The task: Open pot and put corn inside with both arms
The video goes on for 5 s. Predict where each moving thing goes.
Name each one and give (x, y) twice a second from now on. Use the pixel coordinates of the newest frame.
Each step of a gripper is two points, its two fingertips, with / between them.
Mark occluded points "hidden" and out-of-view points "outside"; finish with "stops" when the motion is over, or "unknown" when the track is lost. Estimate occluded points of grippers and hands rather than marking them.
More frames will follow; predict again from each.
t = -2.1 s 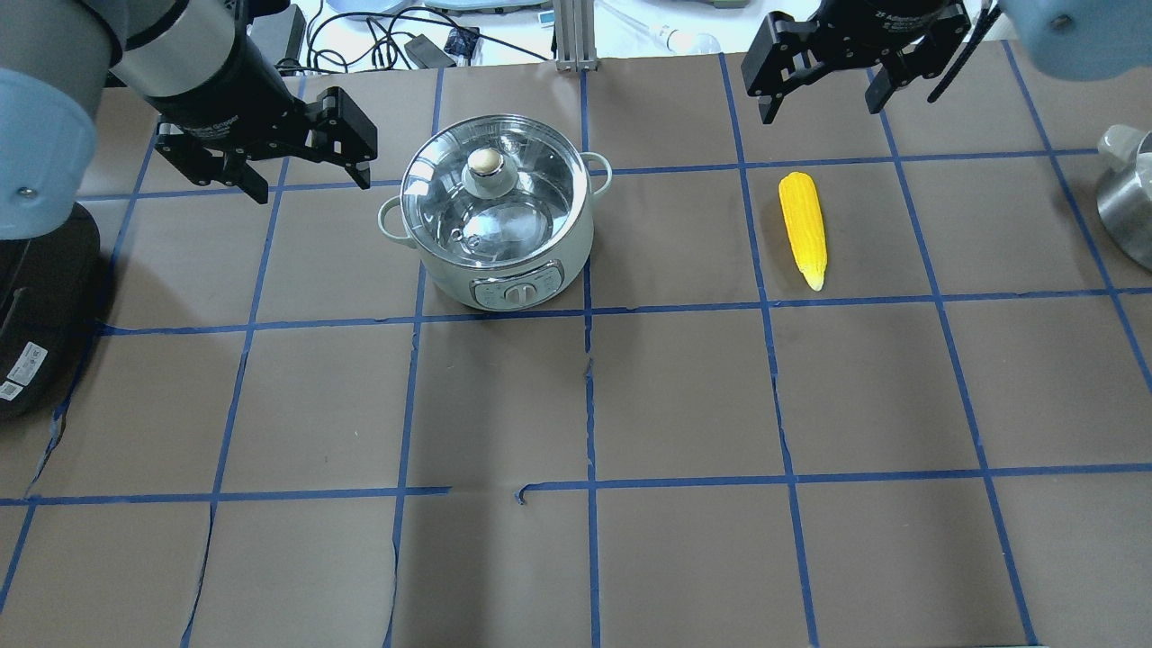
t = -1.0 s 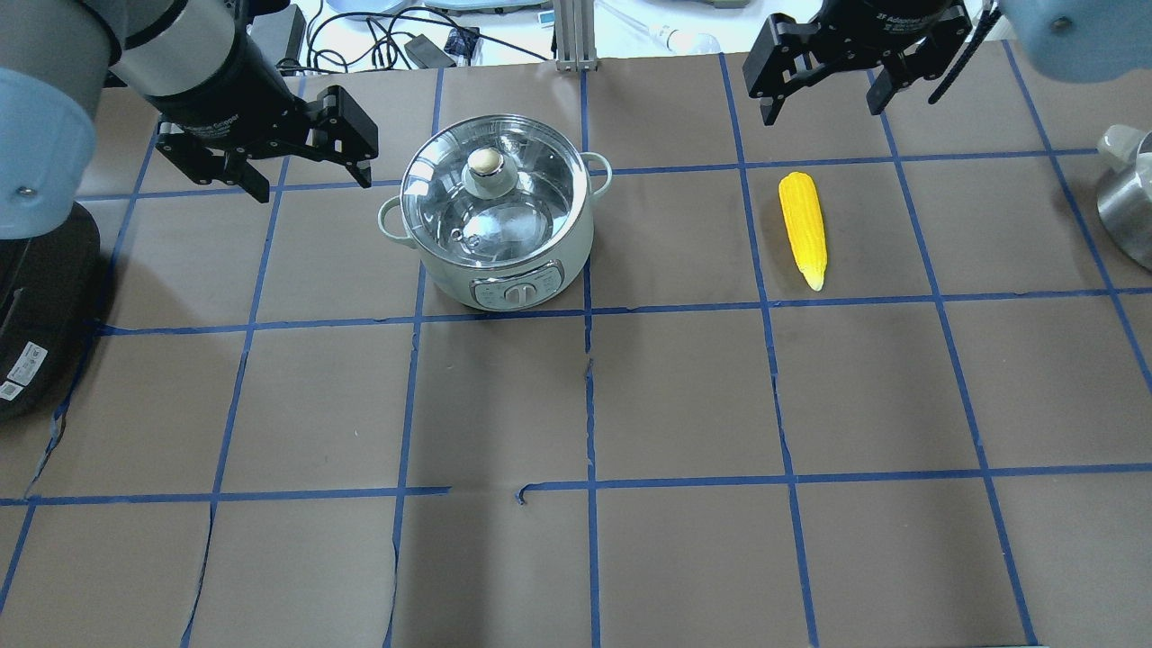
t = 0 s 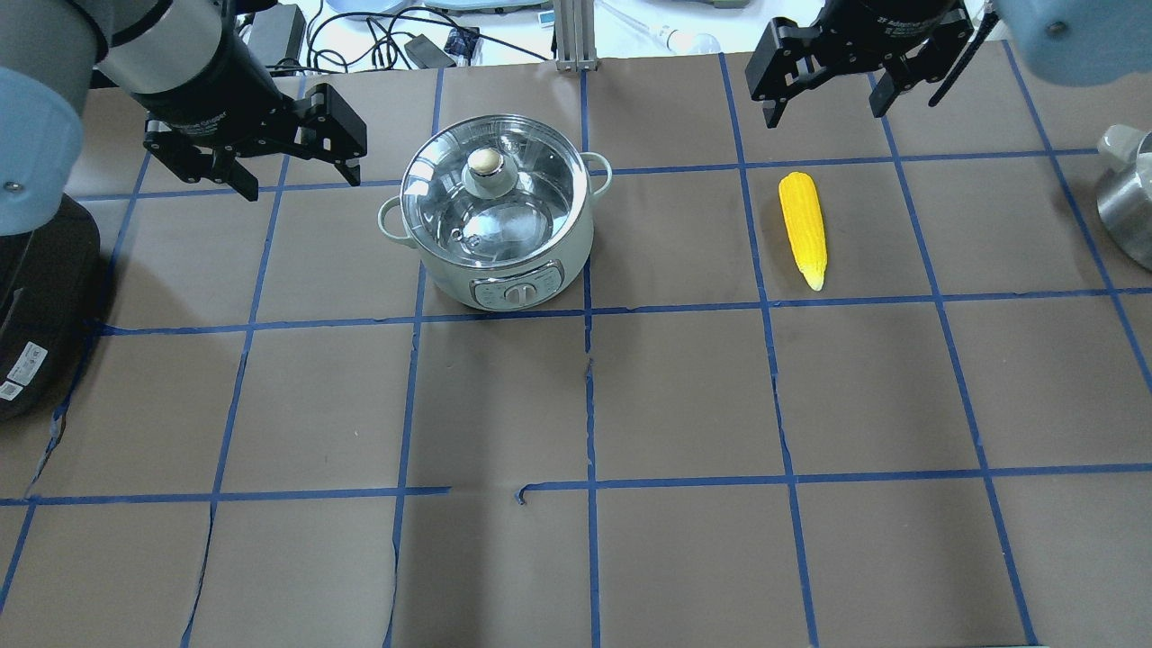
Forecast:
robot's right gripper: (771, 119)/(869, 110) (782, 117)/(879, 110) (790, 115)/(887, 108) (790, 117)/(885, 105) (786, 114)/(879, 101) (782, 108)/(871, 97) (787, 106)/(876, 95) (790, 108)/(880, 96) (789, 108)/(879, 96) (793, 105)/(882, 93) (797, 100)/(881, 90)

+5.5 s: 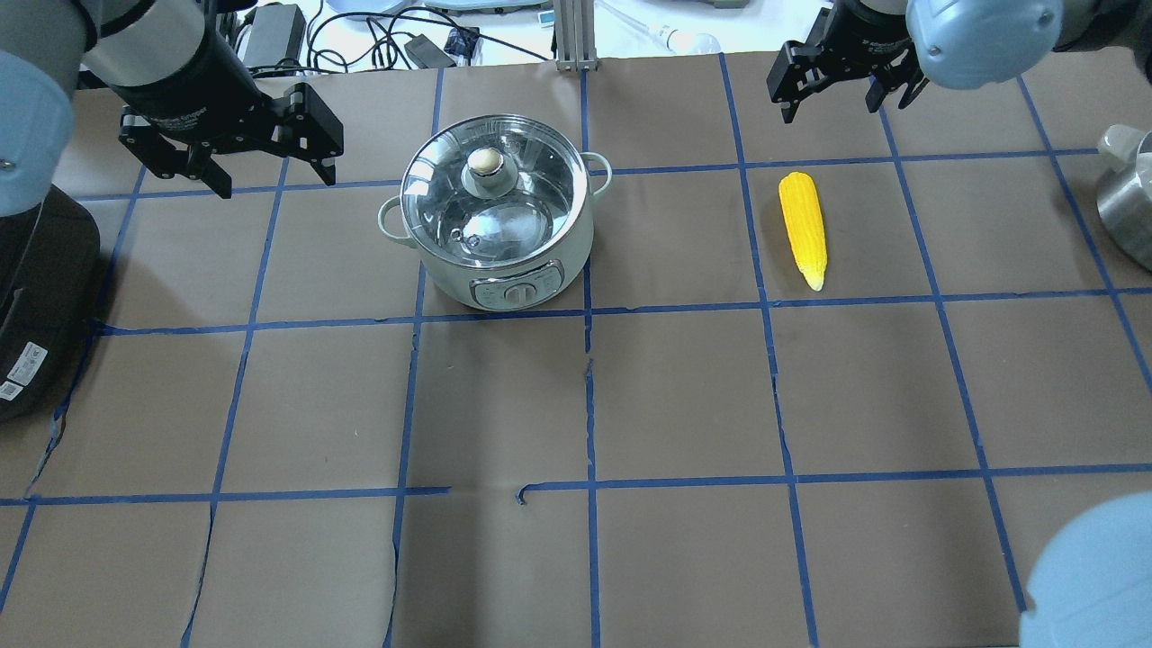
glass pot lid: (493, 189) (493, 189) (493, 189) (493, 189) (493, 189) (493, 189) (491, 186) (420, 170) (318, 181) (239, 226) (225, 269)
yellow corn cob: (803, 229) (803, 229) (803, 229) (803, 229) (803, 229) (803, 229) (807, 230) (812, 227) (816, 204) (778, 162) (659, 142)
robot's left gripper: (235, 191)/(329, 178) (288, 185)/(368, 175) (369, 151)/(440, 137) (431, 153)/(500, 140) (448, 166)/(515, 156) (457, 176)/(515, 168) (468, 174)/(504, 170) (414, 146)/(452, 143) (286, 152)/(324, 152) (201, 202)/(233, 208) (185, 261)/(216, 268)
robot's right gripper: (790, 116)/(867, 107) (794, 146)/(863, 140) (783, 187)/(846, 182) (786, 198)/(847, 192) (778, 204)/(837, 199) (778, 214)/(832, 209) (781, 214)/(829, 211) (790, 209)/(822, 208) (803, 186)/(825, 185) (771, 133)/(795, 130) (634, 110)/(659, 110)

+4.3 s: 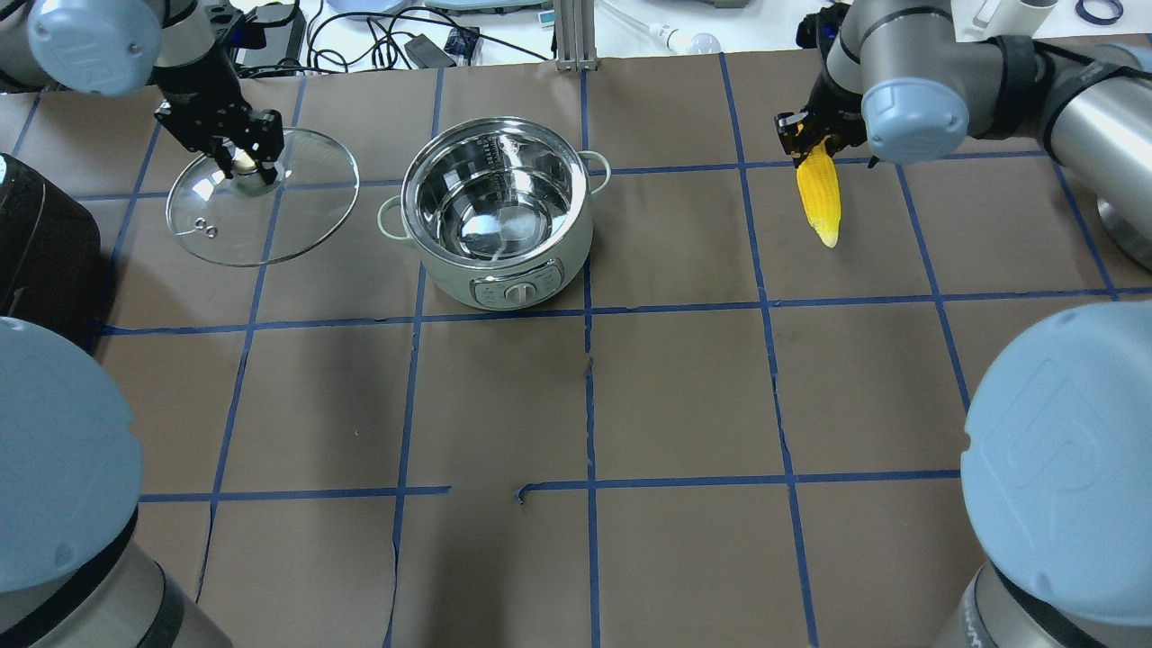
glass pot lid: (263, 196) (222, 253) (229, 286) (238, 300) (246, 306) stops
yellow corn cob: (817, 187) (728, 144) (587, 141) (506, 170) (486, 201) (484, 218) stops
robot's left gripper: (234, 174)/(269, 178) (189, 238)/(220, 245) (195, 277)/(226, 283) (208, 286)/(240, 290) (217, 294)/(248, 298) (206, 292)/(257, 298) (192, 253)/(254, 262) (168, 198)/(236, 208) (152, 162)/(237, 169) (223, 173)/(320, 169) (245, 183)/(343, 179)
robot's right gripper: (798, 162)/(821, 160) (707, 118)/(732, 115) (566, 108)/(591, 109) (499, 135)/(524, 137) (476, 176)/(499, 176) (477, 196)/(500, 196) (474, 197)/(497, 197) (469, 191)/(497, 191) (458, 190)/(510, 190) (461, 157)/(529, 161) (561, 99)/(640, 100)

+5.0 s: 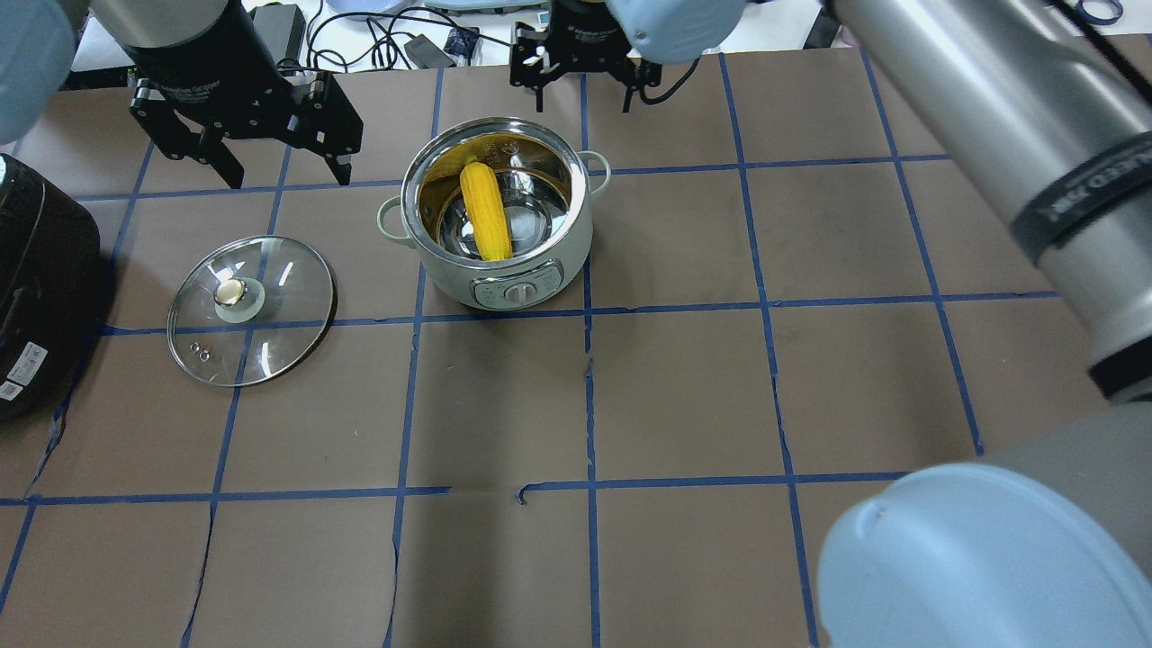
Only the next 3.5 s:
robot's right gripper: (549, 104)/(627, 105) (715, 77)/(805, 72) (758, 162)/(852, 152) (752, 150)/(845, 134) (753, 107)/(849, 96) (768, 101)/(865, 95) (775, 103)/(874, 97) (776, 104)/(875, 97)

